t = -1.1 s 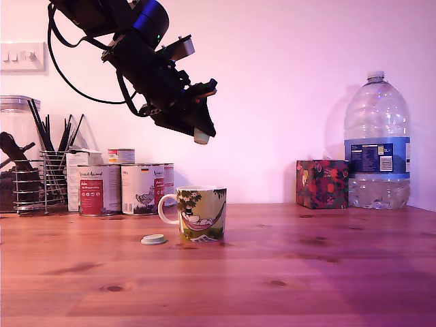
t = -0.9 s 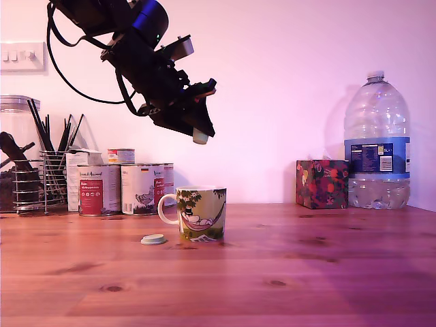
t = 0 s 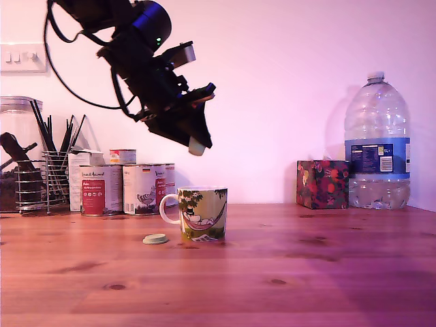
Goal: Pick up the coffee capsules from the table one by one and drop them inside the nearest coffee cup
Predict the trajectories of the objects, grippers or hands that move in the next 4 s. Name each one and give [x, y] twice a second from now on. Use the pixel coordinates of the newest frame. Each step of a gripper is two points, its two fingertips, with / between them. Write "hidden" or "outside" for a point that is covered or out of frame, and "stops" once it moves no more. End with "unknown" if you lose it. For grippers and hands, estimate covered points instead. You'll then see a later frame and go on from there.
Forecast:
pale green coffee capsule: [197, 145] [181, 161] [191, 151] [198, 148] [192, 173] hidden hidden hidden hidden
gripper: [201, 148]/[211, 146] [186, 164]/[196, 163] [193, 154]/[204, 152] [200, 145]/[211, 144] [194, 187]/[205, 186] [194, 185]/[206, 184] [194, 180]/[220, 177] [205, 148]/[208, 147] [156, 134]/[156, 134]

